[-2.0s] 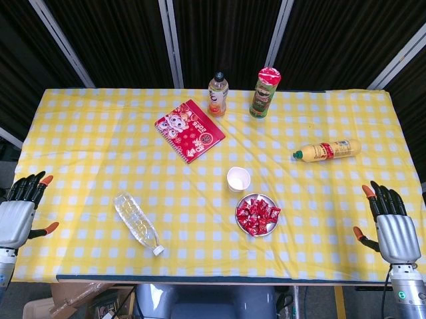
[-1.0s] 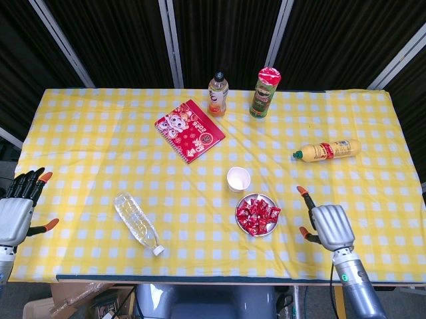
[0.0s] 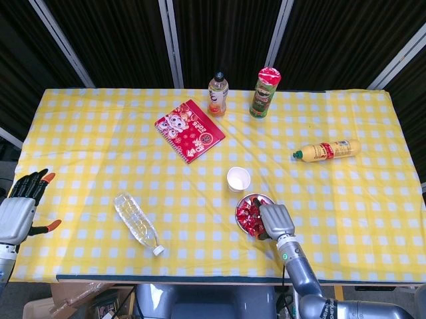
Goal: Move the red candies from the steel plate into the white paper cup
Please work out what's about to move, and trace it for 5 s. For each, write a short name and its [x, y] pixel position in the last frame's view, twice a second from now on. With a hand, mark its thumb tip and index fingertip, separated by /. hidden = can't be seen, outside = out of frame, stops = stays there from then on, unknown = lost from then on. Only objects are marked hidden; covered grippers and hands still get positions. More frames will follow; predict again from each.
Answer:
red wrapped candy: [244, 207] [242, 206] [241, 205] [238, 203] [235, 200] stops
red wrapped candy: [255, 204] [252, 203] [250, 201] [251, 191] [248, 175] [243, 168] [238, 168] [237, 168] [237, 167] stops
red wrapped candy: [254, 217] [251, 214] [249, 212] [249, 203] [247, 188] [241, 181] [237, 181] [235, 185] [233, 187] [232, 187] [238, 184]
red wrapped candy: [250, 226] [249, 221] [246, 218] stops
right robot hand: [256, 233]/[252, 198] [254, 225]/[253, 200] [253, 218]/[252, 202] [252, 209]/[252, 195] [248, 193]/[249, 179] [243, 187]/[244, 173] [239, 186]/[239, 173] [236, 191]/[236, 173] [235, 192]/[236, 177] [232, 190]/[229, 172] [247, 200]/[244, 176]

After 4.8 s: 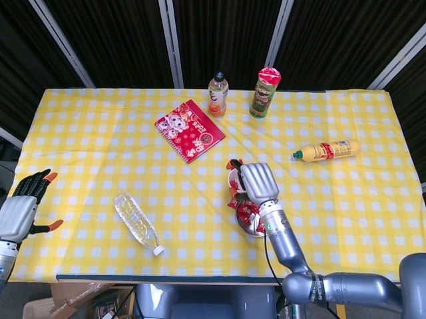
red wrapped candy: [256, 205] [256, 205] [256, 205] [257, 205] [254, 208] [252, 206] [248, 196] [238, 182] [231, 180] [231, 177] [236, 174]
red wrapped candy: [244, 219] [244, 219] [244, 219] [245, 219] [246, 224] [246, 228] stops
right robot hand: [230, 189]/[228, 167] [272, 217]/[268, 189] [270, 233]/[269, 202] [266, 233]/[267, 202] [265, 222]/[264, 207] [262, 212]/[262, 203] [257, 198]/[257, 192] [246, 185]/[245, 178] [239, 183]/[238, 176] [239, 181]/[238, 175] [243, 180]/[243, 174]

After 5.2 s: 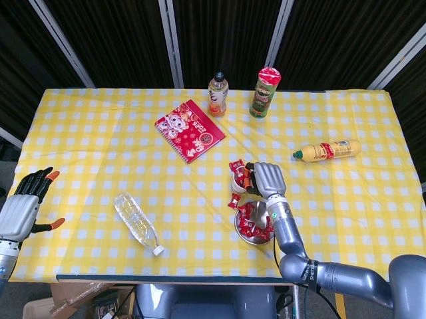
red wrapped candy: [239, 174] [241, 181] stops
red wrapped candy: [246, 231] [246, 231] [246, 231] [246, 231] [246, 231] [246, 231] [246, 231] [246, 231] [248, 229] [249, 226] [254, 209]
right robot hand: [246, 179]/[246, 174] [247, 183]/[244, 175] [246, 183]/[241, 168] [257, 199]/[253, 176] [262, 231]/[258, 207] [256, 235]/[251, 212] [254, 238]/[251, 214] [253, 241]/[249, 218] [252, 236]/[250, 221] [254, 230]/[252, 218] [259, 214]/[258, 204]

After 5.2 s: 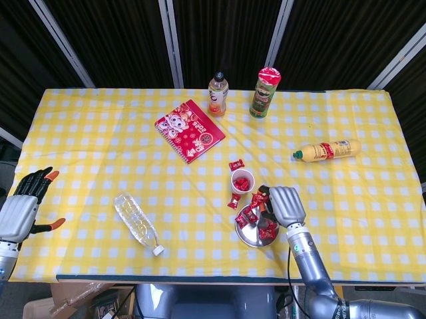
red wrapped candy: [258, 199] [256, 179] [252, 180] [247, 182] [245, 183] stops
right robot hand: [262, 205]/[261, 195] [260, 183]/[258, 174] [256, 185]/[255, 175] [252, 185]/[249, 175] [254, 185]/[249, 171] [269, 197]/[264, 181] [288, 211]/[282, 194] [260, 221]/[253, 201] [237, 225]/[229, 209] [238, 218]/[230, 195] [236, 214]/[229, 194]

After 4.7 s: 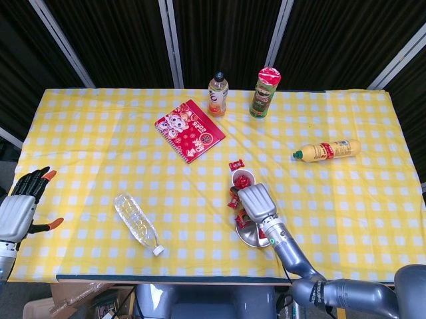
right robot hand: [238, 218]/[231, 194] [235, 211]/[228, 194] [234, 211]/[227, 197] [236, 210]/[227, 194] [237, 210]/[225, 195] [237, 211]/[225, 197] [240, 212]/[230, 198] [255, 220]/[246, 205] [268, 231]/[260, 218] [267, 239]/[262, 229] [277, 238]/[273, 227]

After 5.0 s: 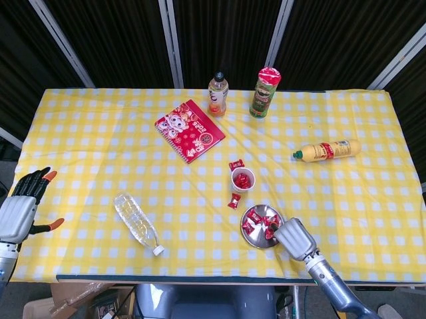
steel plate: [262, 227] [276, 227] stops
red wrapped candy: [234, 201] [234, 201] [234, 201] [234, 201] [234, 201] [234, 201] [234, 201] [234, 201] hidden [240, 199] [247, 191]
right robot hand: [277, 238]/[273, 227] [291, 233]/[288, 222] [281, 232]/[274, 218] [261, 223]/[248, 209] [243, 214]/[229, 203] [236, 209]/[222, 199] [236, 208]/[223, 199] [235, 207]/[225, 200] [234, 205]/[228, 202] [238, 204]/[232, 202] [246, 197]/[239, 194]

